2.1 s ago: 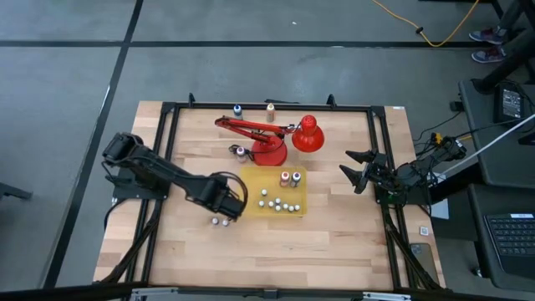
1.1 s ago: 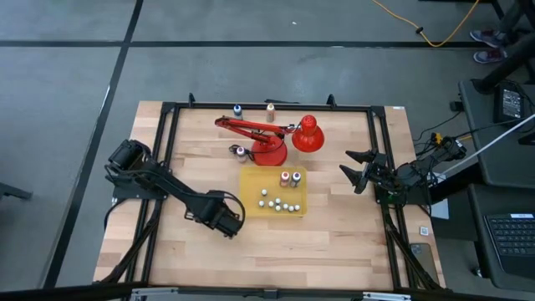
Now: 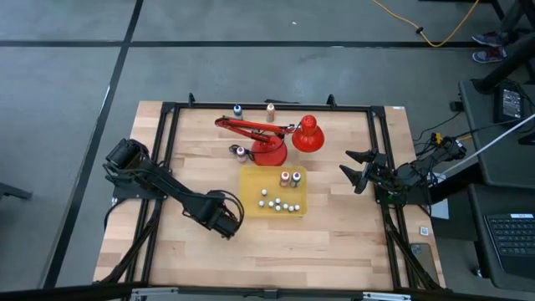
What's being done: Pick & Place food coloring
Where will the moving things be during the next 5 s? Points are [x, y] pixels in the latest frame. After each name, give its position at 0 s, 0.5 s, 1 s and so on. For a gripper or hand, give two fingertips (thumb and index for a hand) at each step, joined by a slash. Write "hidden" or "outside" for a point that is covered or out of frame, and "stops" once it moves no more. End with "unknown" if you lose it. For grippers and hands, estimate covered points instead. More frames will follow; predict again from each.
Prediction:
robot's left gripper: [212, 218]/[216, 220] [214, 207]/[216, 210] [211, 196]/[211, 199] [227, 191]/[228, 194] [252, 193]/[252, 197] [255, 197]/[255, 200] [256, 198]/[257, 201] [257, 198]/[257, 201] [257, 195]/[258, 202] [256, 188]/[259, 201] [238, 188]/[244, 200]

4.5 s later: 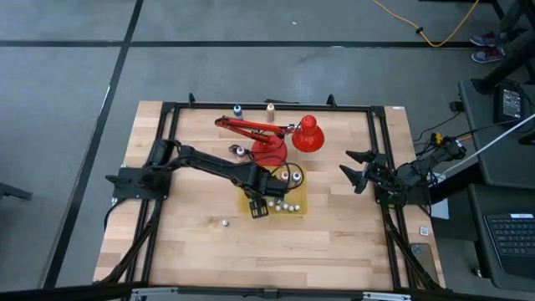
robot's left gripper: [256, 188]/[259, 201] [238, 188]/[244, 200] [215, 199]/[222, 211] [221, 215]/[227, 228] [224, 216]/[229, 229] [225, 220]/[228, 228] [225, 223]/[226, 226] [226, 201]/[227, 204] [246, 197]/[246, 201] [252, 202]/[253, 206] [251, 200]/[253, 204]

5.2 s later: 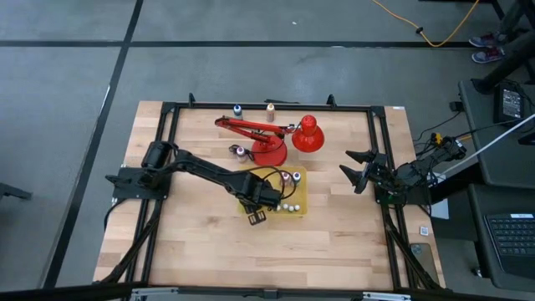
robot's left gripper: [251, 198]/[254, 204] [252, 183]/[257, 193] [231, 158]/[242, 166] [234, 149]/[247, 157] [234, 147]/[246, 155] [238, 150]/[250, 158] [242, 149]/[254, 157] [243, 151]/[250, 156] [245, 153]/[250, 156] [237, 149]/[243, 152] [224, 153]/[229, 158]

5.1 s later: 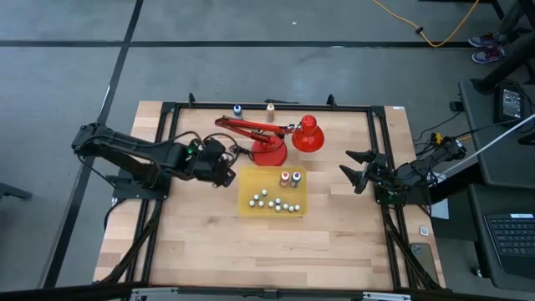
human hand: outside outside outside outside outside outside outside [206, 299]/[191, 298] [215, 299]/[200, 297] [227, 299]/[212, 296] [230, 299]/[215, 295]
robot's left gripper: [223, 154]/[228, 159] [239, 160]/[244, 165] [266, 166]/[271, 171] [272, 169]/[277, 173] [269, 167]/[277, 173] [264, 153]/[275, 161] [256, 110]/[267, 119] [264, 85]/[274, 94] [265, 91]/[274, 100] [268, 101]/[275, 111] [269, 103]/[276, 113]

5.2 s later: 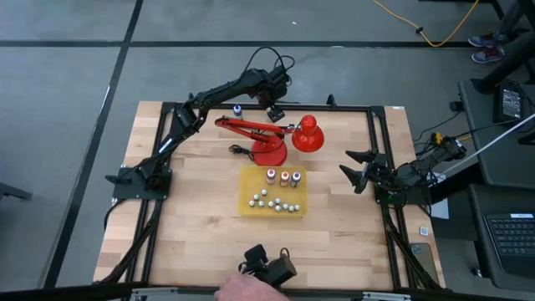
human hand: [230, 299]/[216, 295] [230, 299]/[216, 295] [230, 299]/[216, 294] [226, 299]/[211, 295] [214, 299]/[201, 298] outside outside outside outside outside outside
robot's left gripper: [269, 104]/[276, 114] [270, 104]/[275, 112] [270, 106]/[273, 111] [267, 106]/[269, 110] [264, 97]/[267, 102] [261, 87]/[264, 93] [267, 134]/[268, 141] [263, 168]/[265, 174] [260, 167]/[264, 172] stops

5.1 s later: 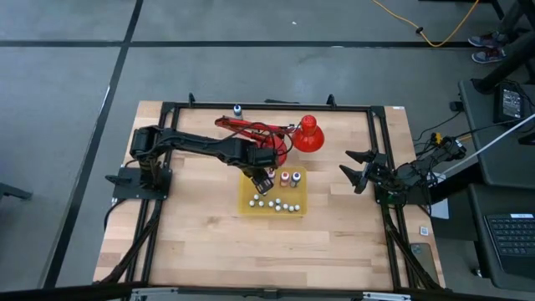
human hand: outside outside outside outside outside outside outside [163, 299]/[143, 296] [177, 299]/[158, 297] [179, 299]/[159, 298] [191, 299]/[162, 297]
robot's left gripper: [259, 171]/[263, 176] [259, 168]/[263, 175] [257, 159]/[265, 170] [223, 159]/[232, 167] [198, 145]/[210, 149] [189, 126]/[202, 126] [205, 91]/[217, 95] [225, 93]/[233, 102] [227, 99]/[234, 108] [233, 99]/[240, 108] [235, 104]/[242, 113]

